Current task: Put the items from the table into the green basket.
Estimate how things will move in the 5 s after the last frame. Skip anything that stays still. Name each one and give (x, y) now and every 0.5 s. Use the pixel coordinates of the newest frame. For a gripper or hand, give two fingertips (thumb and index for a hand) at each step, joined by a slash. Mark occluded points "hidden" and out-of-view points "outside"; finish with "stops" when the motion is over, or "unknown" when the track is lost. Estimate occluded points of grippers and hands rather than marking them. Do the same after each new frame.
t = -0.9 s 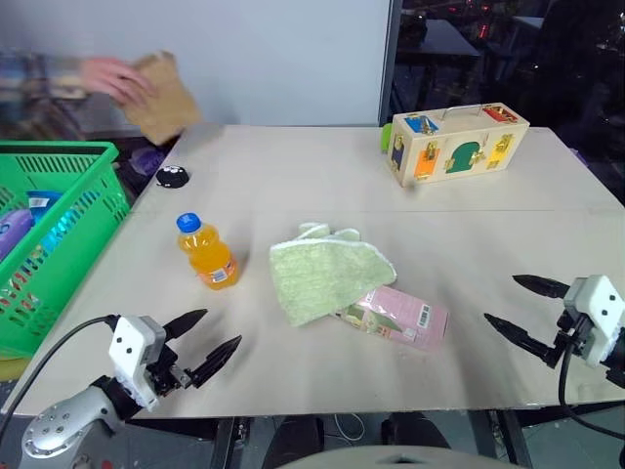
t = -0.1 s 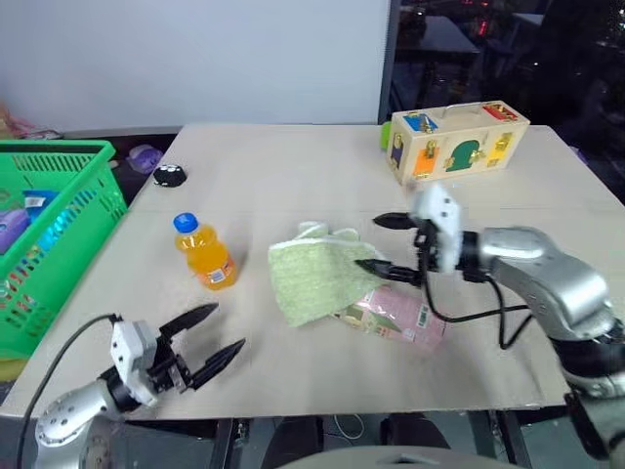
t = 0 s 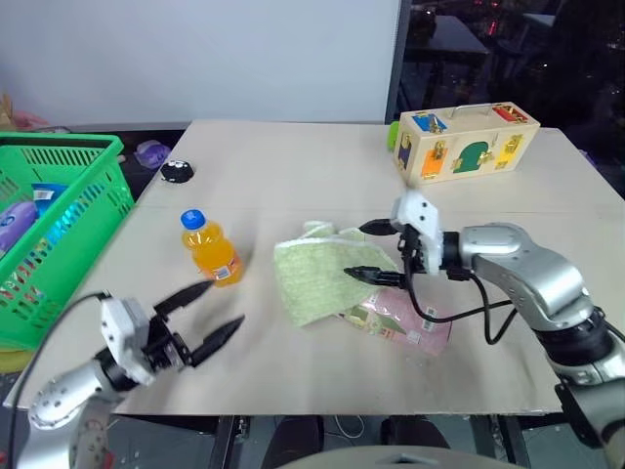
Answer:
light green towel: (331, 272) (332, 270) (348, 256) (497, 201) (552, 249) (541, 256) (506, 238) (497, 233) (499, 233) (534, 255) (578, 285)
long pink box: (366, 303) (366, 302) (376, 300) (375, 302) (359, 301) (345, 302) (320, 306) (313, 305) (337, 262) (223, 97) (64, 114)
orange drink bottle with blue cap: (212, 250) (214, 247) (225, 242) (221, 244) (198, 255) (184, 267) (148, 290) (136, 295) (143, 290) (170, 268) (216, 244)
left gripper: (214, 280)/(244, 316) (228, 293)/(256, 335) (233, 259)/(262, 302) (277, 238)/(302, 288) (310, 230)/(326, 285) (334, 233)/(343, 285) (321, 263)/(312, 311) (301, 281)/(294, 320) (308, 261)/(319, 282) (218, 118)/(232, 125) (66, 137)/(77, 147)
right gripper: (358, 228)/(343, 270) (322, 233)/(310, 273) (325, 253)/(337, 260) (491, 181)/(496, 191) (537, 230)/(541, 238) (573, 237)/(535, 252) (488, 259)/(457, 298) (457, 261)/(431, 307) (449, 245)/(423, 293) (391, 183)/(369, 238) (334, 164)/(314, 221)
human hand: outside outside outside outside (132, 180)/(139, 168) outside outside outside outside outside (159, 127)/(173, 121)

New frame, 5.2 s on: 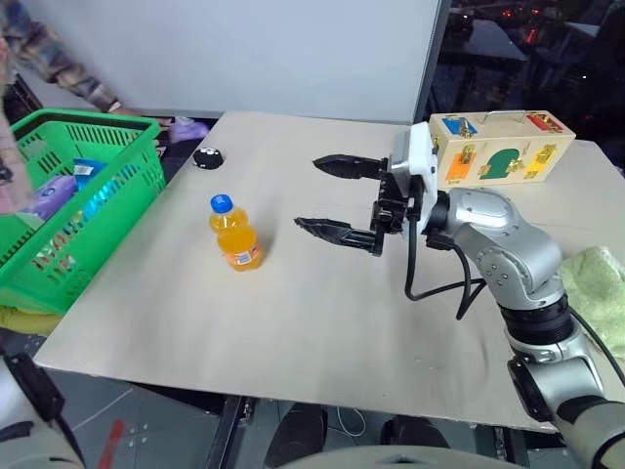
light green towel: (596, 298) (593, 304) (587, 296) (584, 290) (583, 289) (583, 288) (580, 286) (579, 286) (588, 293) (589, 297) (588, 300)
long pink box: (0, 142) (3, 127) (38, 207) (44, 211) (42, 212) (40, 213) (35, 215) (32, 215) (46, 208) (47, 204) (46, 201)
orange drink bottle with blue cap: (235, 234) (238, 233) (230, 236) (225, 239) (224, 240) (223, 240) (214, 240) (200, 237) (146, 209) (6, 173) (18, 249)
left gripper: (2, 164)/(12, 176) outside outside (145, 261)/(181, 270) (174, 251)/(212, 262) (202, 240)/(242, 253) (195, 235)/(238, 244) (185, 229)/(232, 234) (168, 217)/(217, 218) outside outside
right gripper: (312, 162)/(294, 220) (306, 169)/(286, 227) (321, 180)/(303, 235) (333, 190)/(316, 243) (334, 190)/(317, 244) (334, 191)/(317, 245) (334, 191)/(317, 246) (332, 195)/(317, 249) (321, 203)/(308, 259) (298, 185)/(283, 247) (299, 182)/(282, 243)

